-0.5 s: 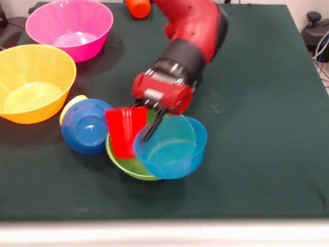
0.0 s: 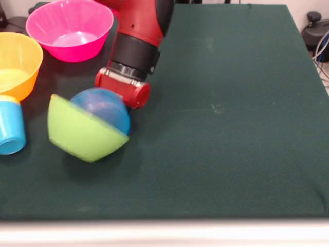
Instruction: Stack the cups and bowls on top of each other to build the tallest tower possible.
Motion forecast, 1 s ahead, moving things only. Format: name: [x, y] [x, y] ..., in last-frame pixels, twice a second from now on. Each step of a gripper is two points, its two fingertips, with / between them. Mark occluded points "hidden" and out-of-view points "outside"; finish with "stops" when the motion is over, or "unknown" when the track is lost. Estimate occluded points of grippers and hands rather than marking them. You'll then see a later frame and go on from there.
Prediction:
green bowl: [85, 129] [73, 132] [68, 134]
translucent blue bowl: [100, 114] [78, 101] [70, 96]
red cup: [98, 109] [100, 92] [101, 85]
light blue cup with yellow rim: [7, 125] [2, 129] [0, 131]
gripper: [113, 143]/[96, 135] [158, 112]/[142, 104] [242, 108]/[223, 103]

